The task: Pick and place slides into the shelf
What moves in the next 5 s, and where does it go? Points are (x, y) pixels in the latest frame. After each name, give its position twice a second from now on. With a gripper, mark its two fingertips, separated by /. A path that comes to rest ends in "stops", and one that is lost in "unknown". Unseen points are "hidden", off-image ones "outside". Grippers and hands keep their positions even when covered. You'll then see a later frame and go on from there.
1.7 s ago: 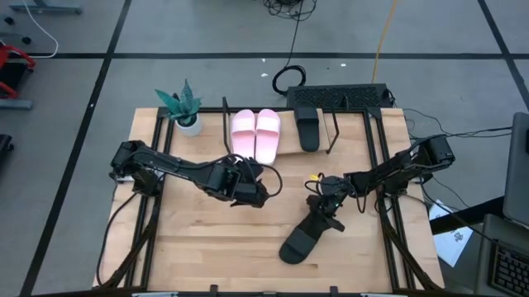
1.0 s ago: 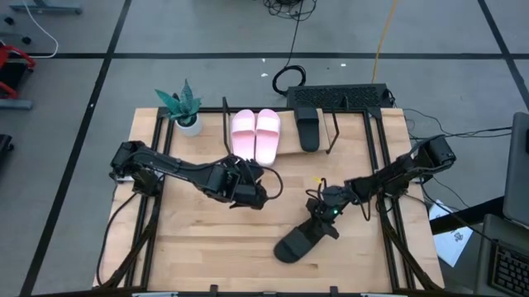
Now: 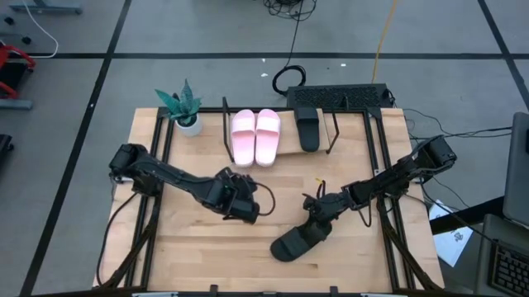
black slide sandal: (301, 238) (301, 238) (301, 238) (301, 238) (301, 238) (301, 238) (301, 238) (301, 238) (299, 241) (297, 245) (294, 248)
robot's left gripper: (243, 183)/(251, 194) (237, 189)/(245, 200) stops
robot's right gripper: (300, 237)/(301, 233) (299, 233)/(300, 229) (300, 232)/(301, 228) (300, 235)/(301, 231) (302, 236)/(303, 232) (304, 234)/(306, 229) (308, 234)/(309, 229) (302, 233)/(304, 229) (300, 236)/(301, 232) (294, 242)/(296, 237) (291, 246)/(292, 242)

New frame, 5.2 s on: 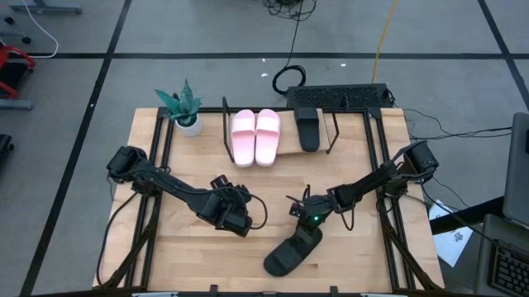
black slide sandal: (293, 250) (292, 252) (291, 254) (289, 256) (289, 256) (289, 256) (285, 258) (281, 262) stops
robot's right gripper: (290, 246)/(291, 244) (291, 248)/(292, 245) (295, 257)/(297, 253) (296, 260)/(297, 257) (293, 261)/(295, 258) (289, 256)/(292, 252) (288, 255)/(291, 252) (278, 264)/(281, 261) (277, 263)/(281, 260) (275, 265)/(279, 260) (270, 273)/(274, 269)

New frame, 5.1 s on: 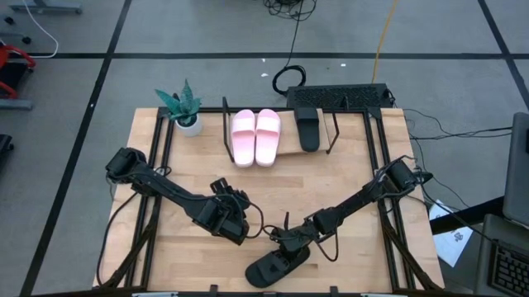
black slide sandal: (278, 264) (284, 245) (282, 206) (267, 136) (269, 116) (275, 119) (281, 121) (284, 124) stops
robot's left gripper: (238, 191)/(244, 204) (235, 189)/(241, 201) (205, 173)/(213, 184) (184, 154)/(193, 164) (186, 152)/(194, 163) (185, 151)/(194, 163) (185, 149)/(194, 159) stops
robot's right gripper: (270, 272)/(273, 269) (275, 266)/(275, 266) (280, 207)/(280, 207) (268, 138)/(268, 138) (270, 114)/(270, 114) (280, 105)/(280, 105) (284, 115)/(284, 115) stops

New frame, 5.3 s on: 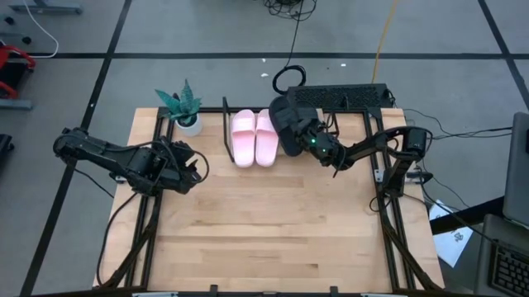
black slide sandal: (286, 125) (288, 124) (291, 122) (291, 121) (290, 121) (290, 122) (291, 125) (291, 126) (294, 125) (300, 125) (303, 125)
black slide sandal: (308, 128) (308, 128) (309, 127) (309, 127) (309, 127) (309, 127) (309, 127) (310, 127) (313, 126) (319, 125) (324, 125)
robot's right gripper: (288, 119)/(288, 119) (290, 116)/(290, 116) (292, 113)/(292, 113) (294, 113)/(294, 113) (291, 112)/(291, 112) (291, 113)/(291, 113) (292, 117)/(292, 117) (295, 117)/(295, 117) (297, 116)/(297, 116) (304, 113)/(304, 113) (303, 113)/(303, 113)

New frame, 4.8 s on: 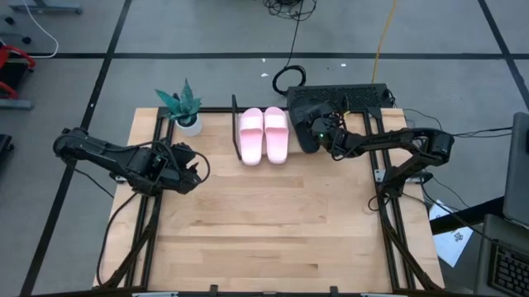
black slide sandal: (304, 125) (302, 126) (296, 125) (297, 124) (295, 125) (294, 128) (293, 131) (294, 133) stops
pink slide sandal: (276, 135) (276, 135) (269, 133) (269, 133) (268, 134) stops
wooden shelf with black frame: (289, 130) (289, 130) (283, 128) (283, 128) (281, 129) stops
robot's right gripper: (304, 114)/(304, 114) (302, 116)/(302, 116) (294, 117)/(294, 117) (296, 113)/(296, 113) (295, 116)/(295, 116) (293, 117)/(293, 117) (293, 122)/(293, 122) stops

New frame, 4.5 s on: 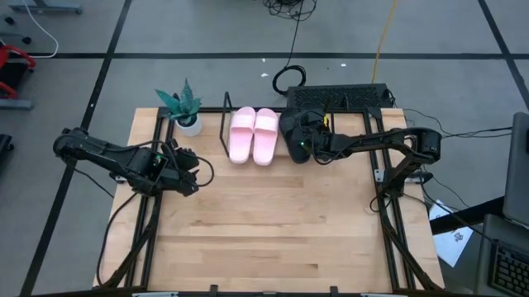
robot's left gripper: (193, 157)/(199, 170) (193, 158)/(198, 171) (193, 160)/(199, 172) (193, 161)/(199, 173) (193, 161)/(199, 173) (192, 161)/(198, 173) (189, 160)/(195, 172) (190, 157)/(197, 169) (198, 151)/(207, 161) (195, 146)/(205, 154) (195, 144)/(205, 153)
robot's right gripper: (293, 124)/(293, 124) (292, 122)/(293, 125) (289, 118)/(290, 123) (289, 125)/(289, 130) (288, 122)/(288, 127) (280, 128)/(281, 133) (278, 115)/(280, 116) (293, 118)/(296, 114) (313, 115)/(314, 111) (314, 123)/(314, 119) (314, 124)/(314, 116)

